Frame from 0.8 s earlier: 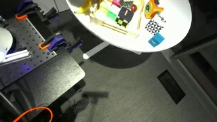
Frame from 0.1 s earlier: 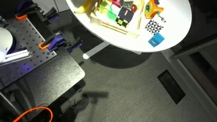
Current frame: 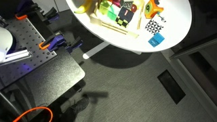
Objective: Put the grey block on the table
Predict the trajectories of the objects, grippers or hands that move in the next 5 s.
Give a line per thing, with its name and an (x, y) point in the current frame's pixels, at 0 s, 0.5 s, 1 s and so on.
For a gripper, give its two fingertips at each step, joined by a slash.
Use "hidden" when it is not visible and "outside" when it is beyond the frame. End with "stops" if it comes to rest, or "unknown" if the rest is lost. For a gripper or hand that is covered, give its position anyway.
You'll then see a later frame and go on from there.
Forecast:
robot gripper: outside outside (120, 3)/(132, 2) (120, 5)/(133, 6) (122, 4)/(132, 7) (122, 4)/(131, 6) (122, 4)/(131, 6) (122, 4)/(131, 7) (122, 3)/(132, 5) outside outside

